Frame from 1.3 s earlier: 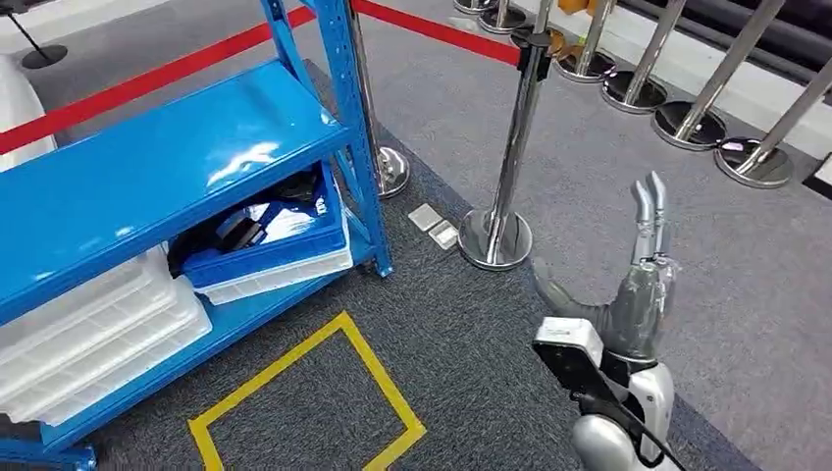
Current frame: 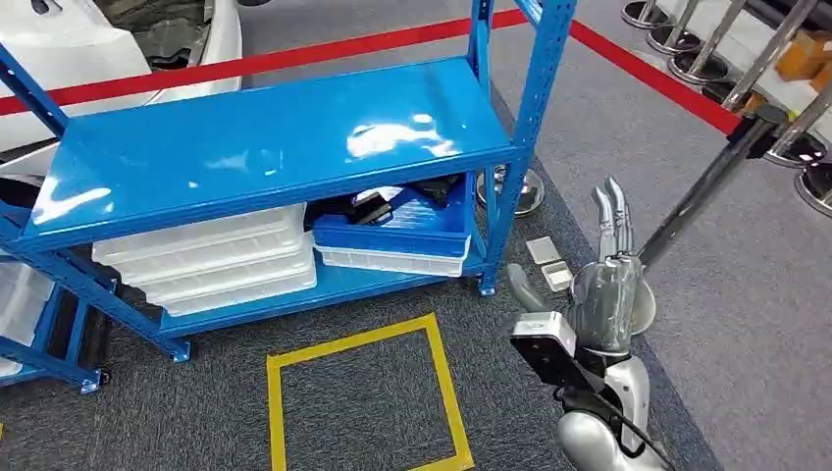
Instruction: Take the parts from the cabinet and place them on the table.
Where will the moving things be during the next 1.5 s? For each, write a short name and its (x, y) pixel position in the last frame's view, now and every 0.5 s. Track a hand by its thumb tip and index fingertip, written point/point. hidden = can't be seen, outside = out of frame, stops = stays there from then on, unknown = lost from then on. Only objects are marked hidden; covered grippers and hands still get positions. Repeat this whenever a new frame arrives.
right robot hand: (512, 267)/(597, 190) (524, 284)/(600, 220) (541, 337)/(585, 298) (559, 386)/(572, 362)

